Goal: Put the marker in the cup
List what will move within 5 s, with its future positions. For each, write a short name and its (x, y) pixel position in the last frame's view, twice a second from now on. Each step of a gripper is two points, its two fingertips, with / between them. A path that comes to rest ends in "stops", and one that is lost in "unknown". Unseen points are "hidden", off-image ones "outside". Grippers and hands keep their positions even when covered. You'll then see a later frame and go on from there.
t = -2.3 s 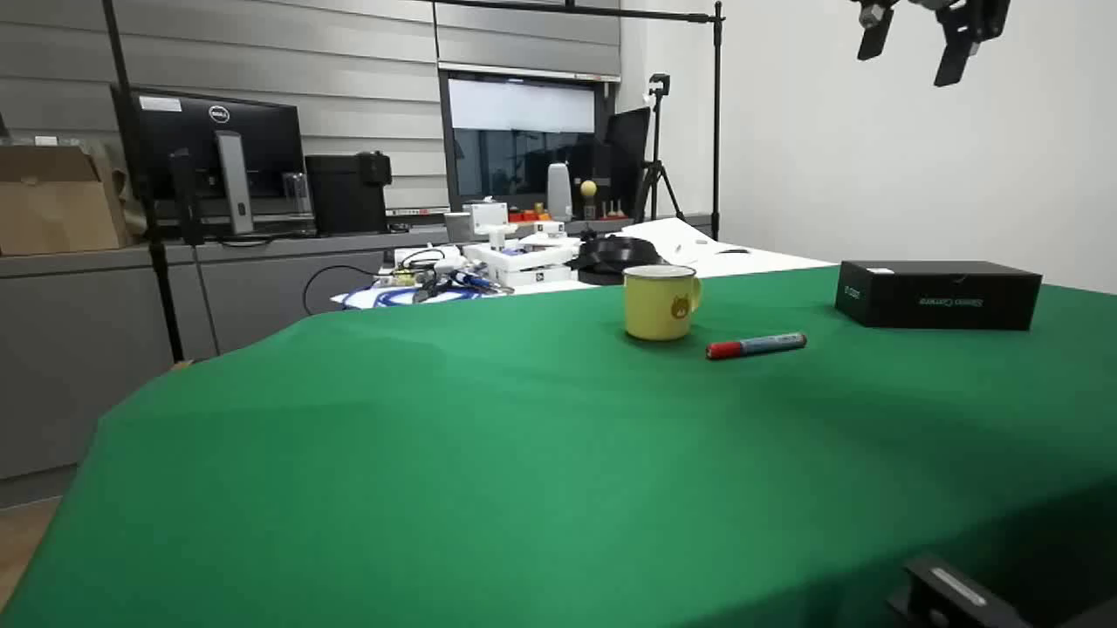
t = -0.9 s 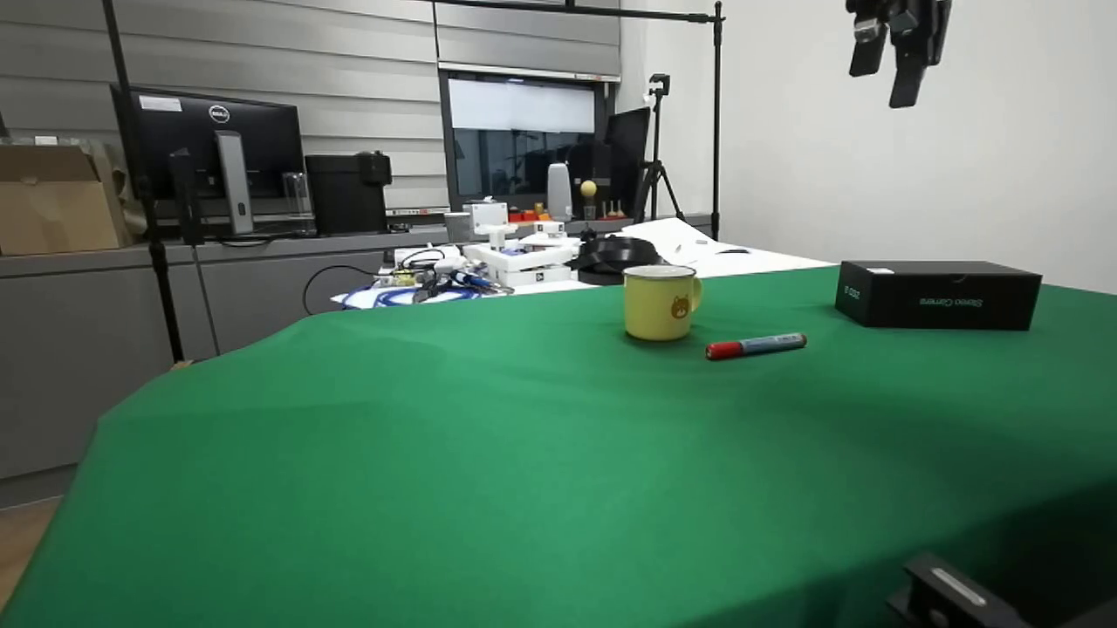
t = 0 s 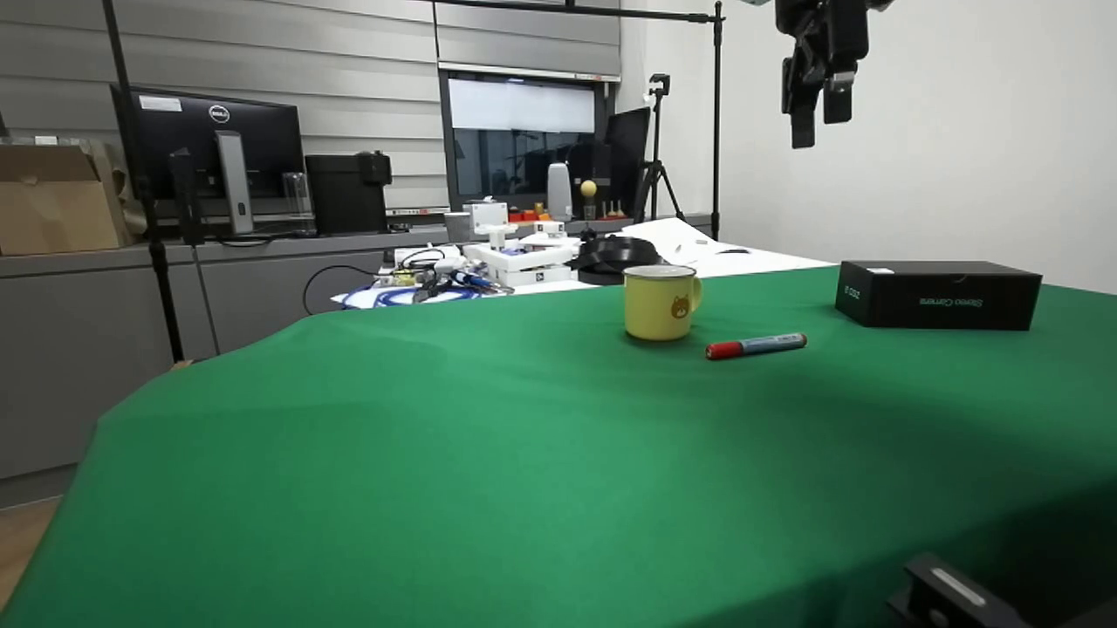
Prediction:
gripper: (803, 147)/(835, 125) (789, 147)/(832, 123) (788, 148)/(832, 124) (765, 164)/(802, 161) (750, 214)/(782, 220) (743, 262)/(774, 270) (745, 271)/(775, 279) (745, 283)/(777, 292) (743, 310)/(773, 324) (748, 330)/(776, 344) (756, 345)/(768, 352)

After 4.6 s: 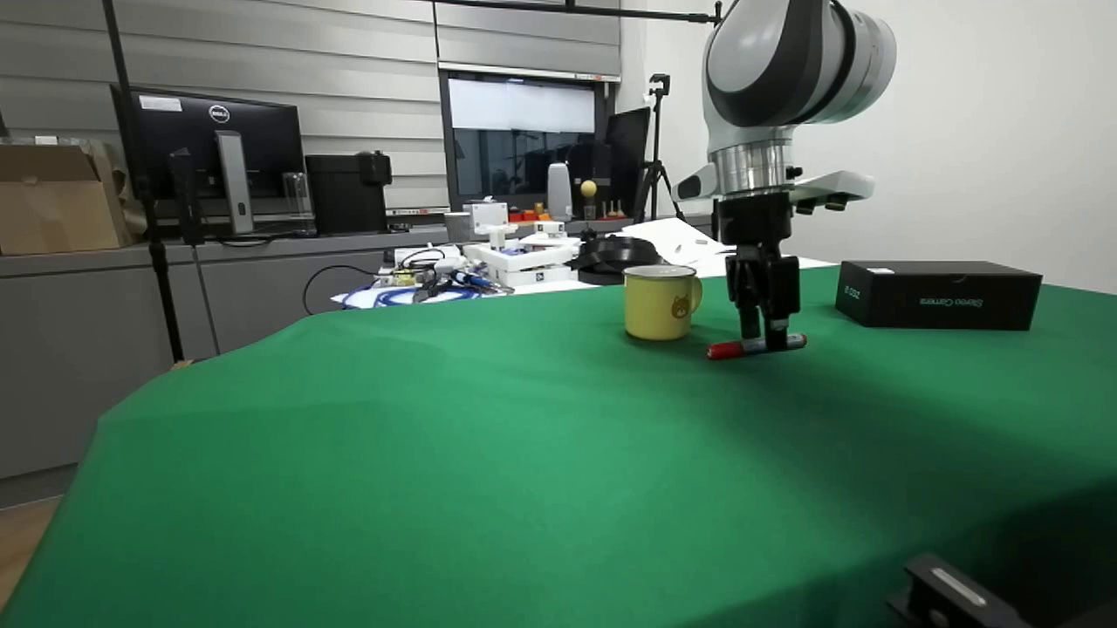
marker with red cap: (756, 345) (758, 347) (770, 345) (770, 315) (771, 284) (750, 250) (710, 220) (682, 194) (673, 180) stops
gripper: (750, 335)/(775, 348) (757, 346)/(766, 351) (771, 346)/(778, 349) (779, 327)/(787, 329) (777, 293)/(786, 292) (753, 257)/(764, 256) (705, 227)/(716, 226) (671, 210)/(682, 211) (669, 190)/(681, 190) stops

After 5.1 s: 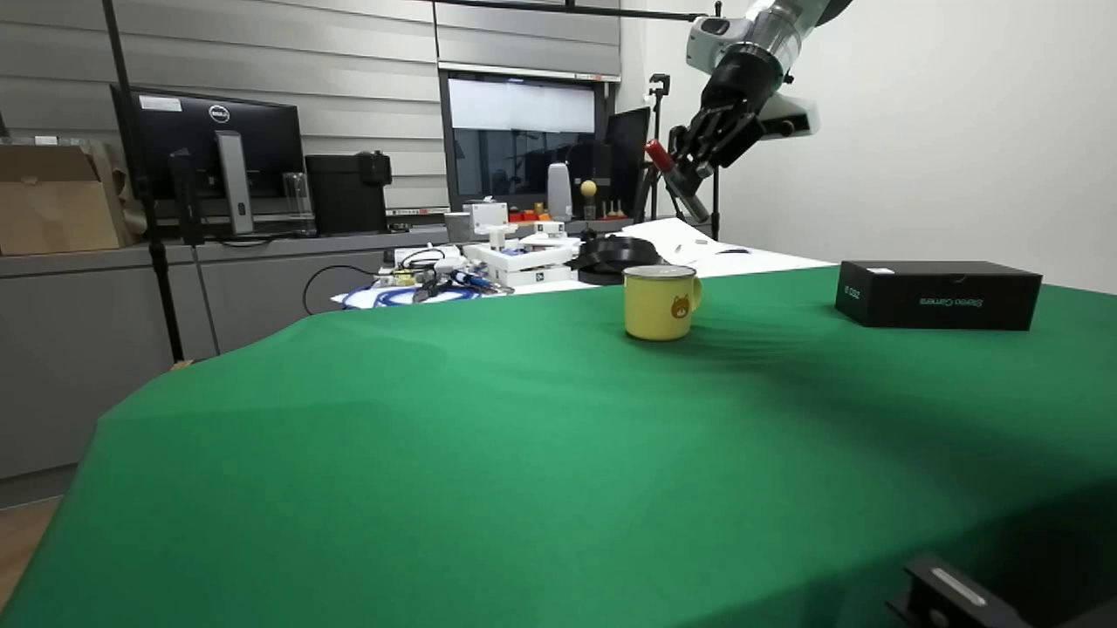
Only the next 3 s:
marker with red cap: (677, 181) (672, 184) (667, 197) (655, 214) (650, 247) (652, 277) (656, 293)
gripper: (674, 194)/(686, 194) (669, 195)/(680, 196) (663, 209)/(675, 210) (650, 222)/(662, 224) (647, 255)/(658, 258) (632, 270)/(658, 276) (610, 222)/(656, 234)

